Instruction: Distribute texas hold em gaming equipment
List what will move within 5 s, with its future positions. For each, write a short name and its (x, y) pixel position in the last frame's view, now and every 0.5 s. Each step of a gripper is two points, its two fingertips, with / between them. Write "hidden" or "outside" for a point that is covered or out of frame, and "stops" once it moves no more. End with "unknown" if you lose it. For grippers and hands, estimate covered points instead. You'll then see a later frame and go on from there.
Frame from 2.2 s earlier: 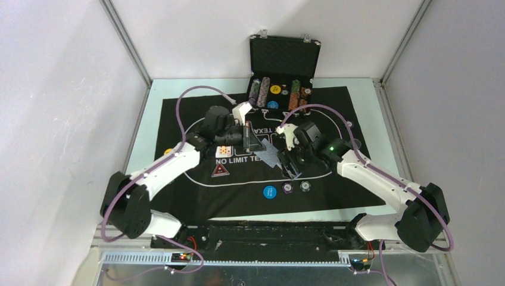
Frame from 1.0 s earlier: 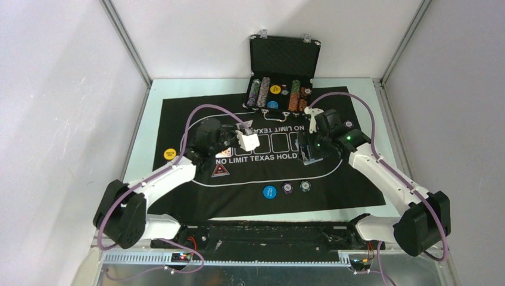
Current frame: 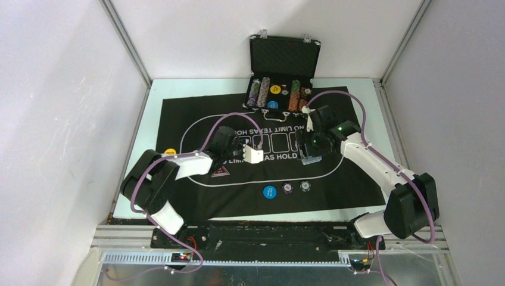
blue-backed card deck: (309, 153) (310, 153) (311, 154) (307, 157) (300, 162) (294, 166) (290, 169) stops
left gripper: (241, 147)/(241, 150) (242, 148)/(242, 152) (250, 142)/(248, 163) (252, 121)/(248, 145) (250, 91)/(243, 107) (255, 96)/(246, 105) (270, 144)/(262, 150) (278, 150)/(272, 160) (283, 155)/(278, 166) stops
right gripper: (301, 157)/(318, 154) (302, 157)/(319, 154) (303, 158)/(319, 155) (300, 162)/(316, 158) (293, 167)/(309, 161) (288, 172)/(303, 165) (285, 176)/(298, 168) stops

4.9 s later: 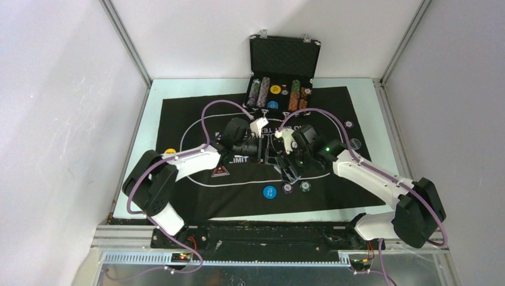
blue-backed card deck: (288, 171) (288, 171) (288, 171) (291, 167) (300, 162) (314, 156) (318, 157) (319, 158) stops
red-suit playing card: (284, 167) (282, 165) (274, 157) (264, 141) (259, 123) (261, 126) (261, 137) (261, 143) stops
left gripper: (281, 158)/(278, 164) (277, 158)/(276, 161) (270, 153)/(269, 156) (260, 140)/(260, 143) (256, 123)/(256, 126) (258, 127)/(258, 130) (259, 138)/(259, 142) (259, 146)/(259, 149) (259, 147)/(259, 153) (261, 145)/(259, 158) (266, 138)/(264, 165)
right gripper: (283, 177)/(297, 170) (283, 177)/(297, 170) (283, 177)/(297, 170) (286, 174)/(300, 167) (294, 168)/(309, 162) (306, 160)/(323, 157) (309, 161)/(326, 158) (310, 162)/(328, 159) stops

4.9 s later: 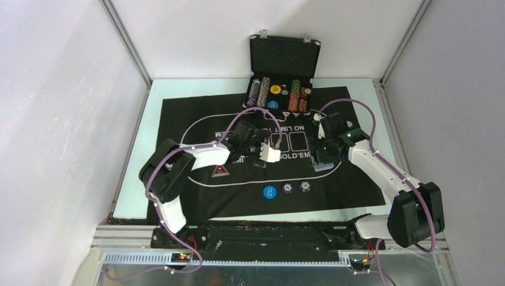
blue-backed card deck: (322, 160) (320, 160) (316, 161) (313, 163) stops
left gripper: (266, 139)/(264, 167) (268, 126)/(267, 154) (251, 143)/(241, 164) (234, 161)/(215, 173) (231, 165)/(204, 179) (230, 167)/(203, 182) (230, 167)/(204, 181) (230, 166)/(205, 180) stops
right gripper: (313, 164)/(331, 160) (312, 164)/(329, 160) (308, 165)/(325, 162) (305, 167)/(321, 163) stops

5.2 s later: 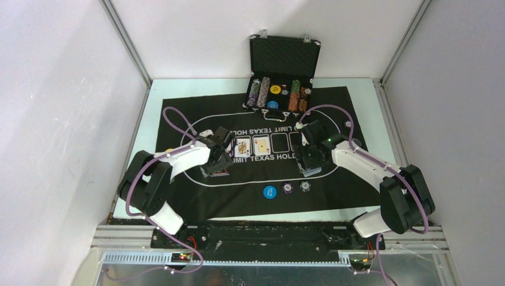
left gripper: (230, 165)/(208, 176) (228, 164)/(207, 175) (226, 165)/(203, 176) (231, 170)/(202, 177) (234, 173)/(203, 176) stops

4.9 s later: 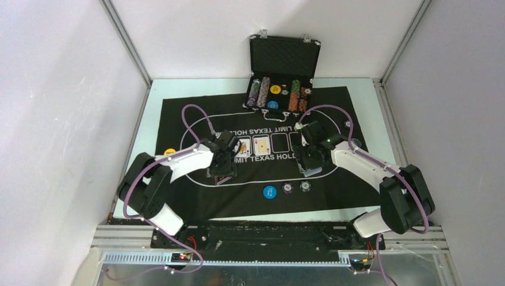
blue-backed card deck: (309, 164) (309, 164) (309, 165) (309, 165) (309, 165) (308, 166) (298, 172) (292, 174) (289, 175) stops
triangular all-in marker: (222, 177) (208, 171) (184, 147) (168, 138) stops
left gripper: (234, 175)/(211, 176) (220, 166)/(198, 171) (196, 139)/(176, 149) (179, 130)/(160, 139) (183, 123)/(161, 134) (193, 109)/(169, 125) (246, 141)/(234, 150) (272, 155)/(267, 164) (278, 159)/(272, 168) stops
right gripper: (301, 169)/(318, 164) (301, 169)/(318, 164) (301, 170)/(318, 165) (301, 170)/(318, 165) (301, 170)/(318, 165) (300, 171)/(316, 166) (292, 178)/(307, 171) (287, 181)/(300, 173) (284, 183)/(297, 175) stops

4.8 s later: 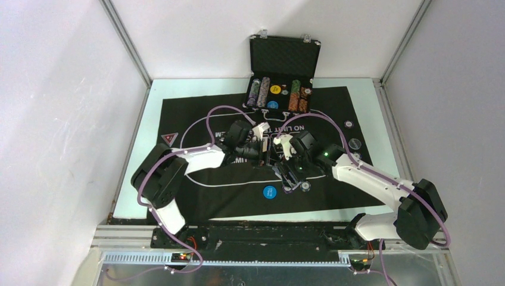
left gripper: (281, 160)/(275, 168) (279, 162)/(275, 167) (275, 162)/(274, 166) (275, 161)/(274, 165) (276, 161)/(274, 166) (275, 161)/(273, 166) (271, 161)/(269, 165) (269, 160)/(268, 163) (273, 159)/(271, 163) stops

